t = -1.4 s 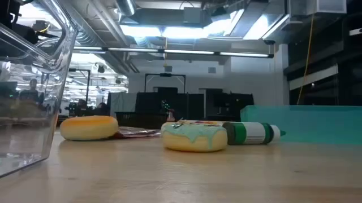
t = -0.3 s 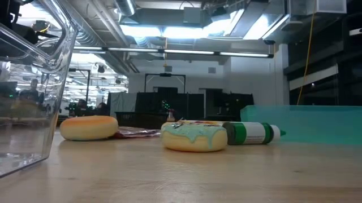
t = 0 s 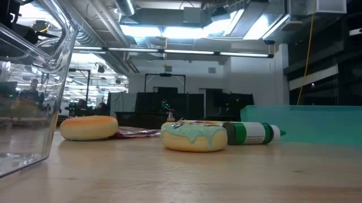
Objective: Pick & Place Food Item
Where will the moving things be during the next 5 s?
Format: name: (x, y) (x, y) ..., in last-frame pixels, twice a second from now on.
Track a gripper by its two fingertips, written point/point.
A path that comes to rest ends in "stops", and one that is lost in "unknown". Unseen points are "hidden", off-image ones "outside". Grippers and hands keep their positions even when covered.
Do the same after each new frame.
robot's left gripper: (13, 41)/outside (13, 41)/outside (13, 41)/outside (13, 41)/outside (13, 41)/outside (16, 30)/outside (21, 5)/outside (54, 6)/outside outside (81, 26)/(71, 15) (100, 64)/(98, 59)
robot's right gripper: outside outside outside outside outside outside/(303, 14) outside/(304, 12) outside/(304, 12) outside/(304, 12) (307, 5)/(297, 21) (285, 29)/(281, 44)

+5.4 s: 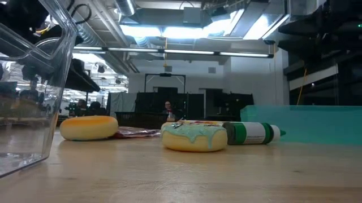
red snack pouch: (129, 133) (129, 133) (129, 133) (129, 133) (129, 133) (129, 133) (129, 133) (129, 132) (130, 124) (175, 73) (182, 56)
robot's left gripper: (100, 89)/(96, 91) (100, 98)/(89, 105) (91, 114)/(74, 126) (89, 121)/(73, 134) (88, 123)/(73, 135) (96, 123)/(85, 134) (98, 125)/(88, 135) (93, 131)/(88, 135) (100, 120)/(100, 120) (144, 77)/(144, 77) (156, 59)/(156, 59)
robot's right gripper: (277, 29)/(275, 42) (278, 17)/(275, 30) (279, 15)/(274, 29) (279, 15)/(274, 29) (279, 15)/(275, 29) (279, 14)/(275, 28) (279, 14)/(275, 28) (279, 14)/(275, 28) (279, 14)/(275, 28) (275, 6)/(271, 19) (241, 16)/(243, 12)

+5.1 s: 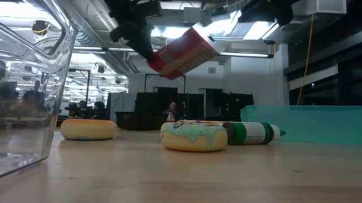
red snack pouch: (183, 53) (184, 52) (196, 34) (200, 27) (200, 29) (202, 30) (261, 63) (288, 77) (299, 90) (300, 99) (299, 107)
robot's left gripper: (154, 62)/(154, 62) (155, 62)/(155, 62) (167, 50)/(167, 50) (172, 44)/(172, 44) (172, 44)/(171, 44) (168, 45)/(164, 51) (165, 48)/(161, 53) (166, 48)/(162, 51) (169, 47)/(165, 49) (170, 46)/(165, 48) (171, 44)/(167, 46)
robot's right gripper: (236, 21)/(237, 15) (219, 27)/(217, 20) (218, 28)/(216, 23) (217, 26)/(216, 24) (216, 25)/(216, 25) (220, 30)/(220, 30) (274, 59)/(274, 59) (300, 76)/(300, 76) (308, 87)/(308, 87) (339, 86)/(339, 86) (331, 96)/(331, 95)

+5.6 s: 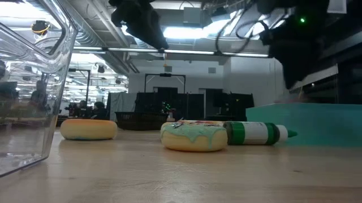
orange-topped donut: (89, 129) (89, 129) (89, 129) (89, 129) (89, 129) (89, 129) (89, 129) (88, 129) (87, 129) (122, 90) (135, 76)
robot's left gripper: (167, 48)/(162, 50) (170, 46)/(167, 48) (192, 16)/(191, 8) outside (112, 56)/(113, 48) (104, 93)/(106, 87) (98, 118)/(94, 121) (97, 124)/(92, 125) (95, 126)/(93, 126) (126, 87)/(126, 87) (134, 73)/(135, 74)
robot's right gripper: (285, 87)/(295, 82) (229, 35)/(241, 34) outside outside outside outside outside outside stops

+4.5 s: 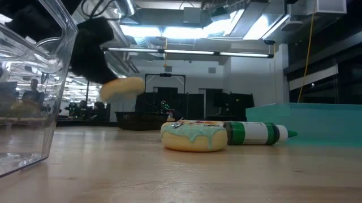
orange-topped donut: (122, 90) (135, 76) (143, 86) (144, 101) (142, 99) (139, 98) (142, 107) (143, 115) (143, 120) stops
robot's left gripper: (126, 87)/(126, 87) (134, 73)/(135, 74) (141, 87)/(141, 87) (143, 99)/(143, 99) (140, 89)/(140, 89) (137, 99)/(138, 99) (139, 108)/(139, 108) (140, 107)/(142, 107) (158, 92)/(161, 91) (182, 60)/(181, 56) (182, 97)/(175, 101)

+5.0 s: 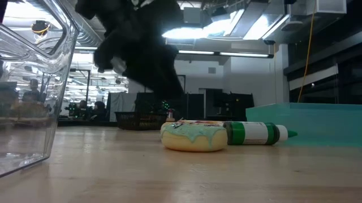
pink-frosted donut: (197, 131) (197, 131) (197, 131) (194, 124) (192, 116) (185, 96) (163, 77) (155, 91) (148, 107) (147, 113) (147, 112)
mint-frosted donut: (194, 137) (194, 137) (194, 137) (196, 133) (199, 130) (200, 131) (200, 137) stops
robot's left gripper: (182, 97)/(175, 101) (180, 107)/(171, 112) (180, 114)/(170, 119) (182, 127)/(173, 132) (177, 130)/(176, 130) (187, 80)/(186, 80) (159, 76)/(159, 76) (149, 88)/(149, 88) (145, 105)/(145, 105) (147, 111)/(147, 111) (148, 110)/(150, 110)

